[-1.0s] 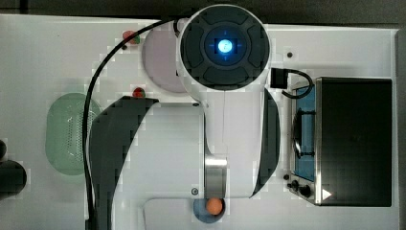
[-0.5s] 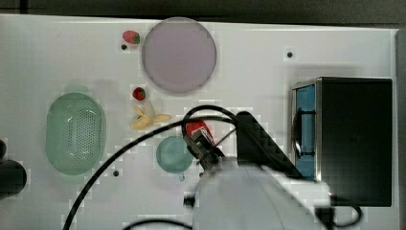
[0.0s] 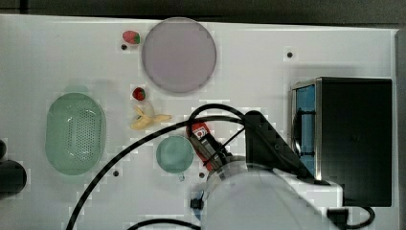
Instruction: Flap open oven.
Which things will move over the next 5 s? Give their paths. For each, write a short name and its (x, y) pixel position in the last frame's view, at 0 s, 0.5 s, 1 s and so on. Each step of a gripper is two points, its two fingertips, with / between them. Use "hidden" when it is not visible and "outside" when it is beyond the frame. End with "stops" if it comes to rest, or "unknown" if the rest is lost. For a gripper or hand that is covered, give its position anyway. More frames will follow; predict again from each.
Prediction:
blue oven door with black handle: (304, 132) (304, 132) (304, 132) (304, 132) (304, 132) (304, 132) (304, 132) (302, 132) (298, 132) (285, 131) (274, 131)
gripper: (236, 174)/(218, 152) (235, 171)/(225, 161) (267, 162)/(253, 155) (305, 158)/(292, 153) (317, 145)/(306, 142) (317, 143)/(306, 140) (316, 140)/(305, 138) (316, 140)/(306, 139) (307, 138)/(297, 137) (283, 131)/(273, 131) (256, 131)/(249, 132)

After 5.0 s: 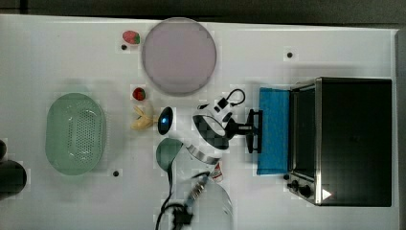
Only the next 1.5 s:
gripper: (254, 132)/(247, 132) (248, 135)/(241, 135) (246, 134)/(239, 133) (216, 120)/(209, 113)

